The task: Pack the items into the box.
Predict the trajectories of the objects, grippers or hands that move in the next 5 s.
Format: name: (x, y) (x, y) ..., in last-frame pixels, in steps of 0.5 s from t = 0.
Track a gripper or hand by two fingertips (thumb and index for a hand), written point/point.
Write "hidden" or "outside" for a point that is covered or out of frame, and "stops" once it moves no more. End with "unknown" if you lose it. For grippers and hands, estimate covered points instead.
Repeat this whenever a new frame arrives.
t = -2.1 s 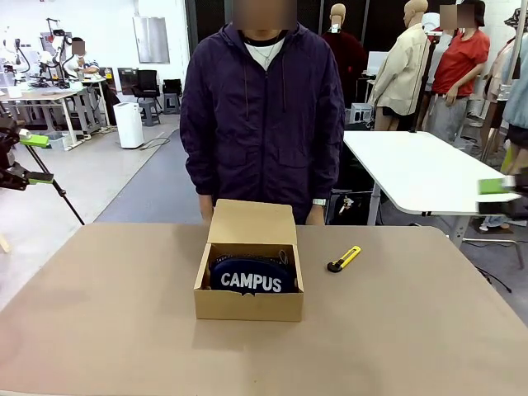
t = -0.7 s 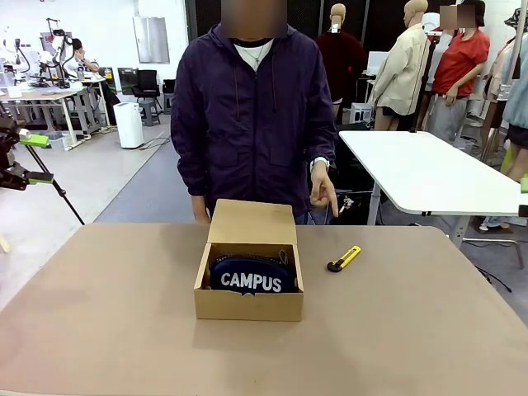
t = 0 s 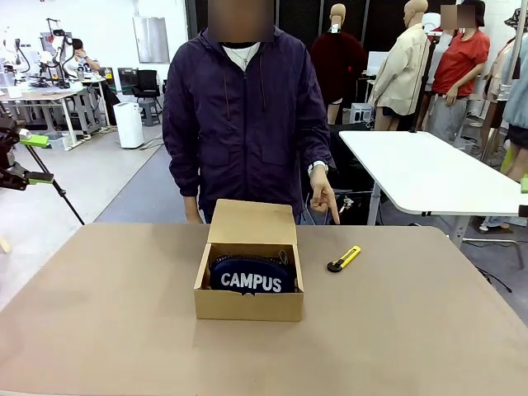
hand on the left: (200, 223)/(196, 230) (200, 223)/(196, 230) (205, 222)/(200, 230) (209, 222)/(204, 229) stops
hand on the right: (314, 206)/(338, 224) (314, 205)/(337, 220) (313, 212)/(331, 225) (312, 219)/(324, 230) (312, 226)/(318, 234) (310, 227)/(316, 235) stops
robot's right gripper: (515, 212)/(518, 186) (487, 207)/(481, 183) (413, 214)/(384, 206) (412, 221)/(382, 216) (393, 228)/(362, 224) (376, 239)/(344, 238) (373, 235)/(341, 235) (366, 240)/(334, 233) (346, 242)/(323, 226) (351, 249)/(328, 235) (353, 262)/(330, 250)

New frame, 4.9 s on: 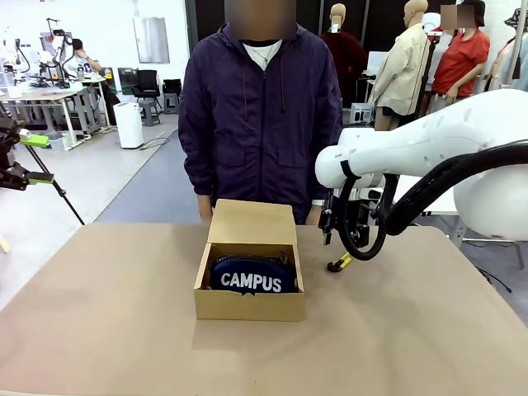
yellow utility knife: (344, 259) (344, 259) (344, 259) (344, 259) (344, 259) (344, 259) (342, 258) (344, 257) (346, 256) (355, 237) (366, 218)
robot's right gripper: (353, 258)/(329, 246) (355, 265)/(331, 254) (357, 264)/(333, 253) (355, 262)/(331, 249) (355, 263)/(331, 250) (353, 263)/(335, 254) (348, 264)/(342, 261) (346, 267)/(346, 267) (348, 266)/(348, 266) (358, 245)/(358, 245) (370, 221)/(370, 221)

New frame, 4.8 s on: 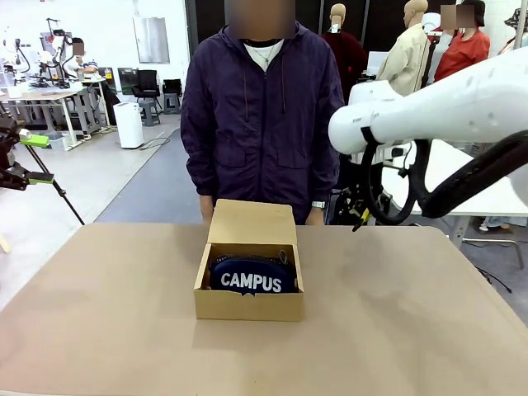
yellow utility knife: (364, 217) (369, 220) (369, 220) (350, 210) (306, 208) (262, 205) (251, 222) (250, 236) hidden hidden hidden
robot's right gripper: (365, 224)/(365, 224) (369, 231)/(369, 231) (369, 232)/(369, 232) (351, 222)/(351, 222) (299, 206)/(299, 206) (259, 209)/(259, 209) (244, 223)/(244, 223) (241, 231)/(241, 231) (241, 234)/(240, 236) (247, 227)/(236, 241) (251, 221)/(232, 243)

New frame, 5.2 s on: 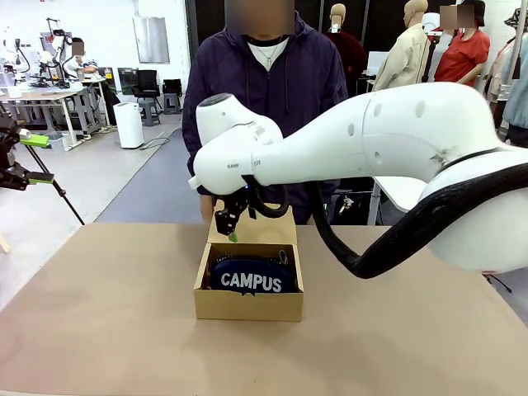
hand on the left: (214, 222)/(210, 229) (212, 222)/(208, 229) (212, 221)/(209, 229) (213, 219)/(210, 228) (215, 218)/(211, 226) (214, 180)/(208, 186) (193, 10)/(190, 2) (226, 161)/(215, 173) (242, 225)/(228, 243) (243, 215)/(230, 232) (234, 214)/(224, 229)
hand on the right: (308, 229)/(314, 237) (307, 229)/(313, 237) (305, 228)/(312, 236) (304, 227)/(311, 235) (303, 226)/(310, 234) (303, 188)/(312, 192) (325, 15)/(330, 4) (271, 166)/(282, 176) (251, 226)/(262, 243) (253, 215)/(264, 232) (265, 215)/(275, 229)
robot's left gripper: (48, 144)/(52, 177) (47, 144)/(52, 177) (47, 144)/(52, 177) (47, 144)/(52, 177) (48, 144)/(52, 177) (48, 144)/(52, 177) (48, 144)/(52, 177) (48, 144)/(52, 177) (48, 144)/(52, 177) (50, 145)/(54, 177) (126, 167)/(120, 192)
robot's right gripper: (255, 218)/(234, 239) (316, 196)/(285, 199) (393, 191)/(364, 158) (456, 216)/(459, 166) (459, 214)/(464, 165) (461, 214)/(466, 165) (460, 214)/(465, 165) (460, 214)/(465, 165) (460, 214)/(465, 165) (459, 215)/(463, 165) (404, 220)/(400, 178)

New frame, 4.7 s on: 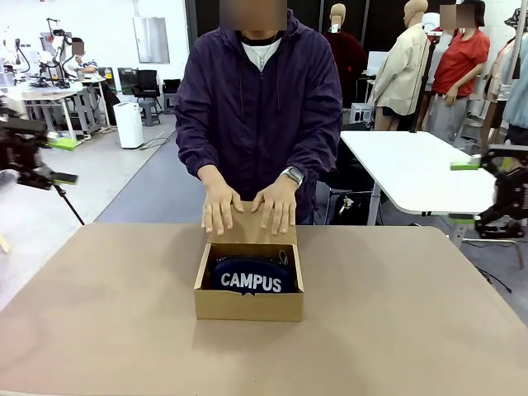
hand on the left: (243, 212)/(230, 229) (229, 216)/(220, 229) (215, 220)/(210, 229) (206, 222)/(202, 230) (203, 223)/(198, 230) (207, 222)/(203, 229) stops
hand on the right: (252, 211)/(263, 228) (273, 217)/(282, 230) (294, 224)/(302, 233) (299, 226)/(305, 235) (295, 227)/(301, 235) (299, 227)/(305, 235) (304, 227)/(309, 235) stops
robot's left gripper: (72, 147)/(74, 178) (146, 181)/(137, 201) (152, 184)/(142, 203) (176, 193)/(173, 211) (195, 208)/(192, 220) (215, 214)/(211, 223) (216, 215)/(212, 224) (222, 207)/(218, 215) (225, 203)/(223, 207) (224, 201)/(223, 203) (225, 201)/(225, 201)
robot's right gripper: (447, 216)/(449, 168) (374, 220)/(368, 182) (357, 222)/(351, 187) (336, 230)/(331, 200) (312, 241)/(307, 217) (299, 232)/(294, 212) (295, 234)/(291, 214) (286, 229)/(286, 210) (285, 223)/(285, 204) (282, 217)/(283, 200) (280, 215)/(280, 204)

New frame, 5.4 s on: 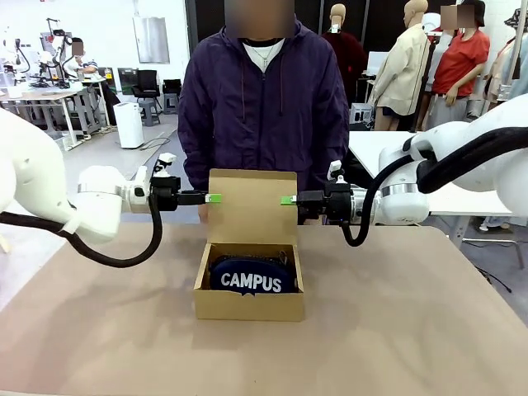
cardboard box with hinged lid: (250, 248) (250, 253) (250, 254) (250, 255) (250, 262) (249, 269) (249, 268) (249, 276) (249, 282) stops
robot's left gripper: (222, 199)/(224, 197) (214, 213)/(219, 205) (215, 215)/(220, 207) (215, 215)/(221, 204) (214, 222)/(220, 207) (209, 232)/(218, 216) (209, 231)/(218, 215) (182, 227)/(192, 211) (152, 202)/(159, 186) (166, 198)/(170, 183) (192, 209)/(197, 194)
robot's right gripper: (282, 210)/(282, 200) (281, 224)/(279, 222) (281, 224)/(280, 223) (281, 222)/(280, 222) (281, 226)/(280, 234) (285, 227)/(284, 242) (283, 227)/(282, 244) (309, 224)/(309, 241) (343, 217)/(342, 230) (337, 201)/(334, 211) (315, 200)/(312, 210)

